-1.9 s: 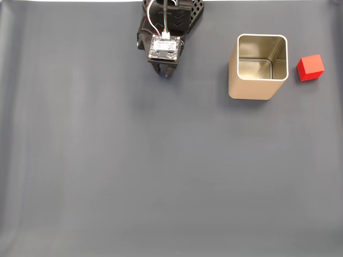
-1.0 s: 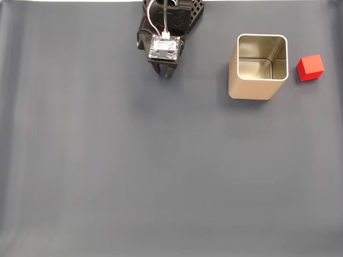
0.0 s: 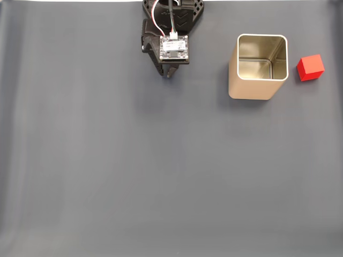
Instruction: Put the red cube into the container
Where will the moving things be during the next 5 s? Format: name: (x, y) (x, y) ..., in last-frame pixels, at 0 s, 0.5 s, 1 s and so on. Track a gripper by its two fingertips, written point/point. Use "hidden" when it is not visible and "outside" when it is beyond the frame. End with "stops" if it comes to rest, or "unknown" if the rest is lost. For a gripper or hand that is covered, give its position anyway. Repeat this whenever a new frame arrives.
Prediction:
black gripper: (162, 76)/(168, 78) (164, 85)/(171, 86) (188, 88)/(195, 87) (226, 87)/(232, 83) (265, 86)/(270, 79) (318, 53)/(315, 46) (312, 53)/(310, 33) (314, 66)/(311, 42) (315, 78)/(313, 52) (316, 82)/(313, 54) (315, 80)/(313, 55)

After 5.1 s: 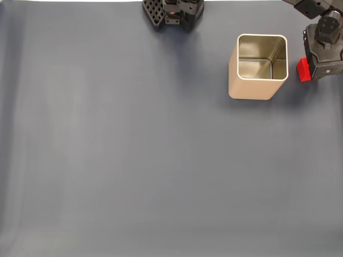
red cube: (310, 69) (309, 69) (335, 64) (332, 56) (310, 50) (281, 51) (273, 53) (268, 59) (259, 68) (254, 67) (254, 67)
black gripper: (315, 80)/(313, 55) (312, 78)/(312, 57) (337, 71)/(335, 53) (334, 63)/(332, 46) (311, 58)/(309, 42) (282, 59)/(282, 43) (273, 60)/(274, 45) (272, 62)/(275, 46) (269, 63)/(275, 50) (264, 65)/(270, 56) (257, 74)/(263, 66)

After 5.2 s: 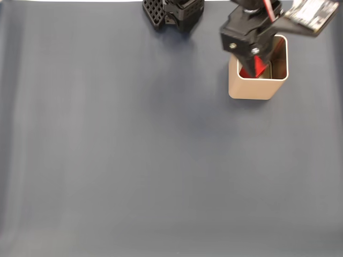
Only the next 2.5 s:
black gripper: (254, 77)/(260, 70) (187, 101)/(195, 99) (162, 92)/(169, 94) (171, 84)/(177, 86) (169, 79)/(175, 81) (168, 75)/(174, 77)

